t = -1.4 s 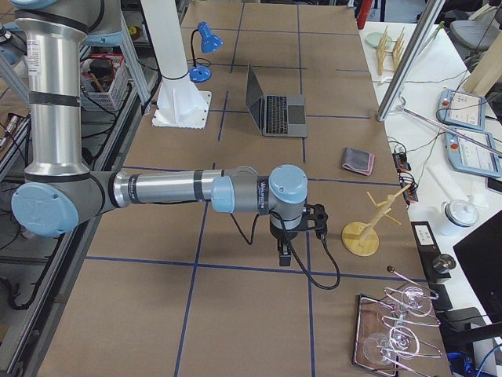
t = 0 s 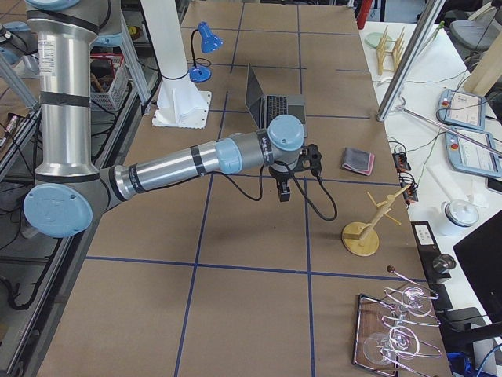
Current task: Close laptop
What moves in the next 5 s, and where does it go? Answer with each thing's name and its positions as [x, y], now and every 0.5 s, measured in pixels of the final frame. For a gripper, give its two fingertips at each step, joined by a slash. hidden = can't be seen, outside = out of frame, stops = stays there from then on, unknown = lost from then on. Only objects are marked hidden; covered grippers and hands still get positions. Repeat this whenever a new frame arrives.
right gripper: [285, 202]/[285, 199] [267, 181]/[267, 178] [250, 160]/[250, 157] [239, 143]/[239, 140] [230, 127]/[230, 125] [234, 123]/[234, 120] [238, 118]/[238, 116] [243, 114]/[243, 112] [252, 113]/[252, 111] [262, 112]/[262, 109] [271, 112]/[271, 110]
left gripper: outside outside [257, 42]/[261, 42] [251, 53]/[254, 52] [242, 68]/[243, 68] [243, 68]/[245, 67] [245, 68]/[246, 67] [248, 69]/[248, 67] [257, 70]/[257, 68] [266, 71]/[266, 70] [275, 74]/[276, 72]

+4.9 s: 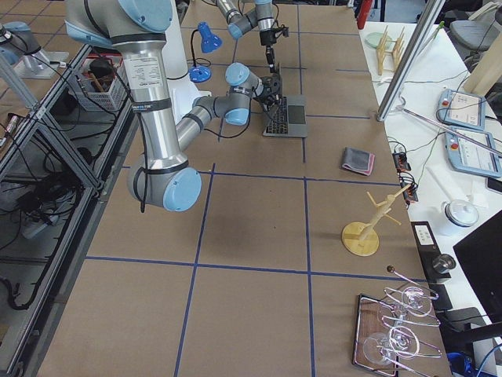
right gripper: [268, 111]/[268, 108] [279, 115]/[279, 113] [286, 125]/[286, 123] [296, 134]/[296, 132] [307, 142]/[307, 140] [311, 178]/[311, 176] [312, 225]/[312, 222] [304, 259]/[304, 255] [291, 270]/[291, 266] stops
left gripper: [272, 72]/[273, 71] [283, 77]/[284, 76] [291, 86]/[291, 84] [295, 83]/[296, 81] [298, 74]/[299, 72] outside outside outside outside outside outside

